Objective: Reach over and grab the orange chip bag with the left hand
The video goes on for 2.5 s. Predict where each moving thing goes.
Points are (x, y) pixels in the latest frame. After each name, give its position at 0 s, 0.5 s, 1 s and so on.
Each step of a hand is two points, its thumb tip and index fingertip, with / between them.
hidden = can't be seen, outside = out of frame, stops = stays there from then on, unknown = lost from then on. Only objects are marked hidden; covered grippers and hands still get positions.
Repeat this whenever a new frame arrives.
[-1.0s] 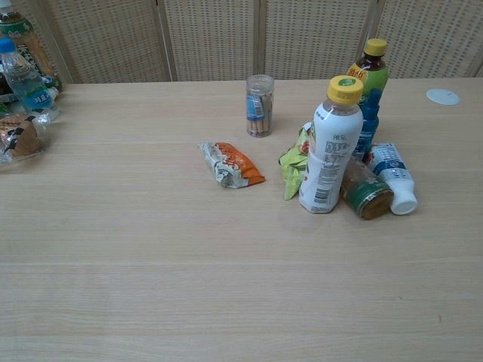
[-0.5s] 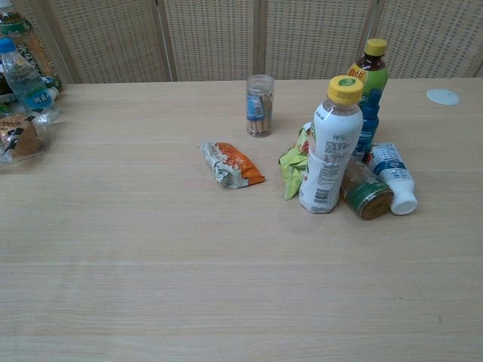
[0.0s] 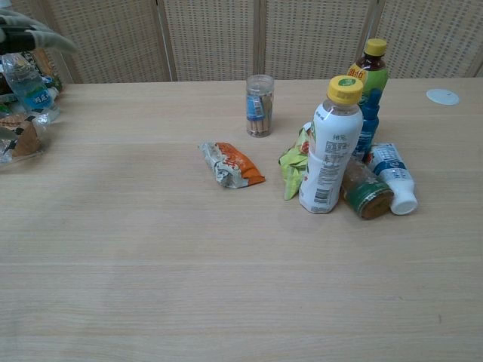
orange chip bag: (232, 165) (232, 165) (232, 165) (232, 165) (211, 168) (205, 123)
robot hand: (17, 138)/(76, 49) (117, 152)/(180, 90) (183, 180)/(242, 131) (209, 192)/(255, 147) (211, 185)/(227, 159) (207, 141)/(218, 115)

